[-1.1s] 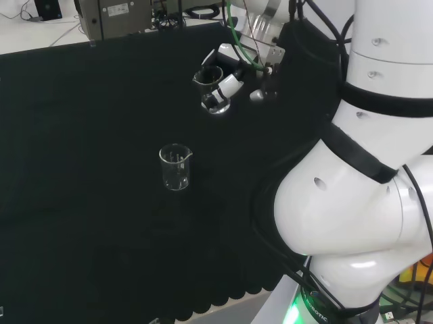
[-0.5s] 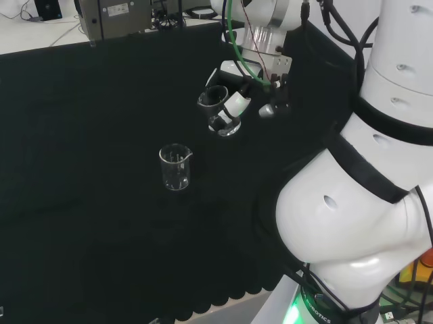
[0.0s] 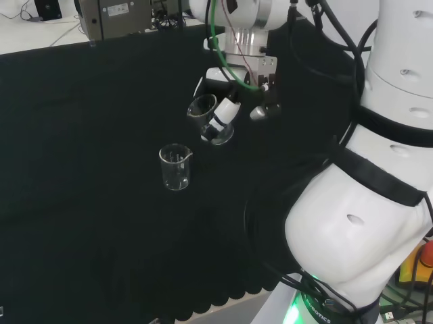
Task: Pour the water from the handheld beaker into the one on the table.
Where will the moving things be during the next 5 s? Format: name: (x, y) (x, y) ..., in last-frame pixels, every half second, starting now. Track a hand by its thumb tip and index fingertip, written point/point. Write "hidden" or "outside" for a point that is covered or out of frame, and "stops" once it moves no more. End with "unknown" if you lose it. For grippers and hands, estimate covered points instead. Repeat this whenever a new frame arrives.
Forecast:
clear glass beaker: (211, 119) (217, 133) (222, 139) (214, 142) (209, 139) (206, 138) (202, 138) (200, 138) stops
white and black robot hand: (204, 138)/(195, 99) (211, 151)/(199, 115) (216, 157)/(202, 123) (210, 160)/(193, 128) (203, 158)/(188, 126) (200, 157)/(185, 126) (196, 158)/(181, 127) (193, 157)/(177, 128) (192, 158)/(175, 130) stops

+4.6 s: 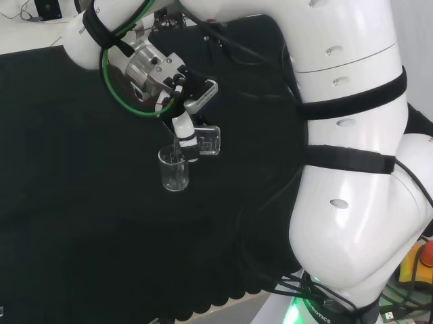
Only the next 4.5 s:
robot's hand: (192, 153) (192, 153) (193, 152) (191, 151) (193, 151) (193, 150) (192, 149) (191, 149) (188, 148) (188, 145)

